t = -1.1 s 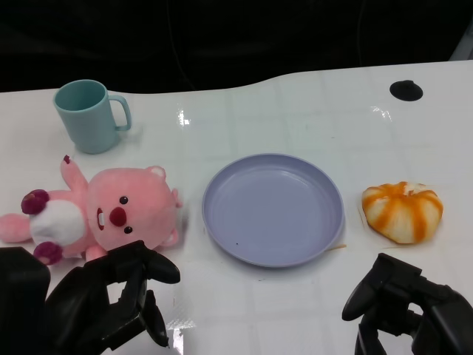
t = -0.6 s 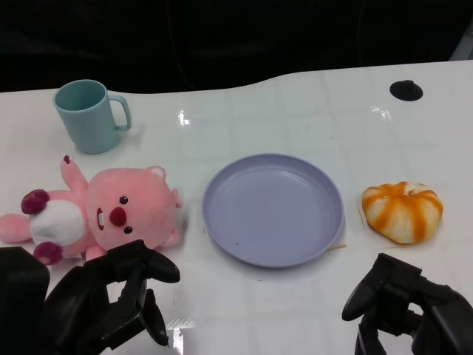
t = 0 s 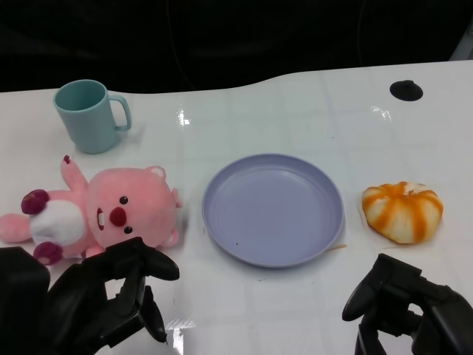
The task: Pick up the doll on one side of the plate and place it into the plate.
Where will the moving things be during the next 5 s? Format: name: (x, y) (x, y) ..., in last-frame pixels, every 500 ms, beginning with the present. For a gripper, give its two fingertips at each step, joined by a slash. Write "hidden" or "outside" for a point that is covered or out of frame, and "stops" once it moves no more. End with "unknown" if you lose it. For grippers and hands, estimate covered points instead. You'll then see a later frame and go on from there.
pink plush doll: (101, 213) (101, 213) (101, 213) (101, 213) (101, 213) (101, 213) (101, 213) (98, 209) (96, 205) (98, 203) (101, 197)
left gripper: (164, 341)/(177, 276) (158, 307)/(171, 239) (152, 273)/(164, 203) (138, 259)/(147, 175) (100, 245)/(110, 154) (76, 237)/(85, 155) (73, 243)/(84, 174) (70, 238)/(80, 184) (67, 232)/(81, 185) (68, 227)/(81, 184) (73, 219)/(83, 177)

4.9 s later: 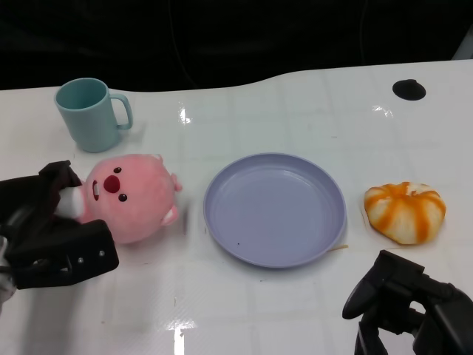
pink plush doll: (99, 202) (110, 177) (155, 155) (193, 164) (231, 174) (268, 183) (265, 195) stops
left gripper: (69, 223)/(80, 183) (87, 200)/(93, 152) (133, 180)/(140, 130) (169, 185)/(178, 137) (204, 191)/(215, 144) (240, 197)/(252, 152) (237, 212)/(251, 147) (221, 215)/(235, 152) (206, 246)/(222, 191) (194, 280)/(210, 232) (184, 303)/(194, 248)

